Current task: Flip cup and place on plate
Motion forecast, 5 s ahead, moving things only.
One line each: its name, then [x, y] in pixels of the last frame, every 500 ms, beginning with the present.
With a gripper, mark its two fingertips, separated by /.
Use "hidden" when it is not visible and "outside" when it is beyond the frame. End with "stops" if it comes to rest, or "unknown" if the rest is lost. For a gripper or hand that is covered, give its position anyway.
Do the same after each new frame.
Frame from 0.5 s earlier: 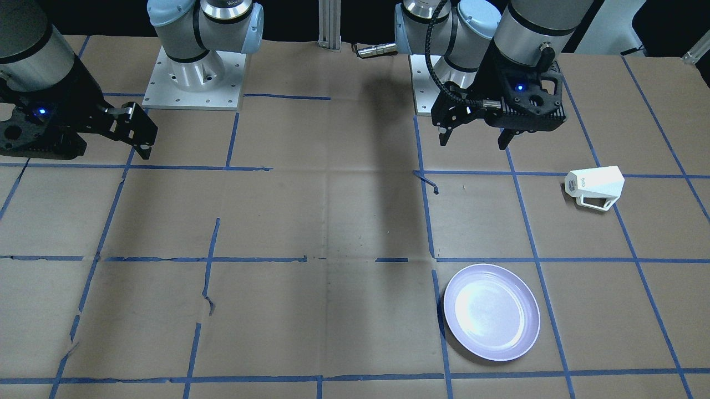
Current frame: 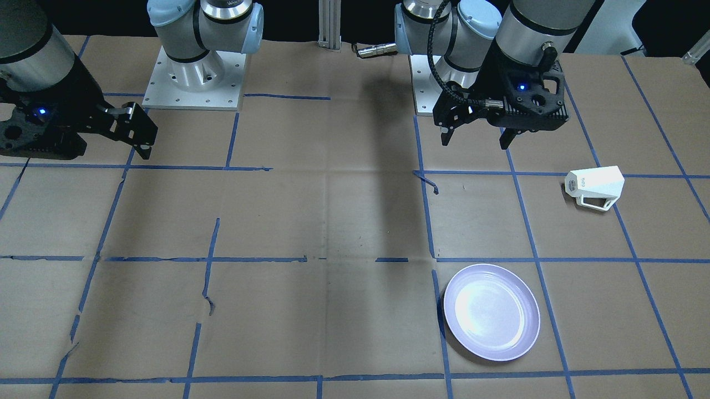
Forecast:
white faceted cup with handle: [595, 185] [595, 185] [595, 185] [595, 185] [595, 185] [595, 185] [595, 185] [594, 185] [594, 185] [597, 192] [597, 204]
robot's left gripper: [500, 146]/[446, 143] [556, 142]/[501, 139] [653, 122]/[600, 120] [706, 128]/[662, 124] [693, 160]/[662, 152] [668, 184]/[650, 172] [627, 191]/[620, 175] [606, 183]/[605, 167] [606, 180]/[606, 174] [618, 181]/[618, 180] [602, 189]/[601, 188]

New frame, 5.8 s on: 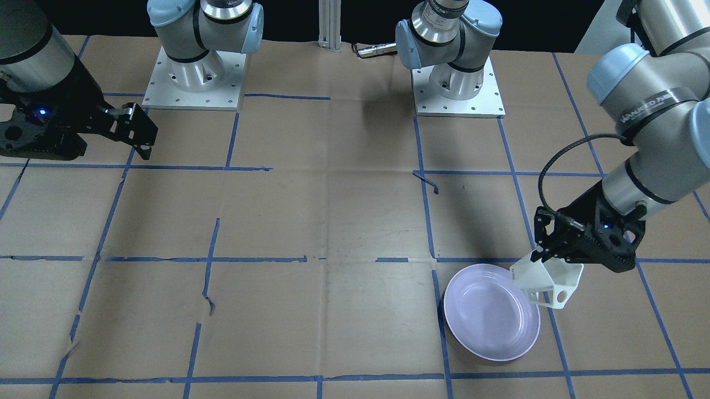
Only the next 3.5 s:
white faceted cup with handle: [547, 278] [512, 306] [502, 302] [498, 298] stops
robot's left gripper: [534, 259]/[533, 258] [500, 288]/[498, 287] [491, 289]/[487, 287] [511, 282]/[475, 266] [526, 217]/[477, 206] [514, 151]/[461, 146] [510, 140]/[457, 136] [516, 142]/[462, 139]

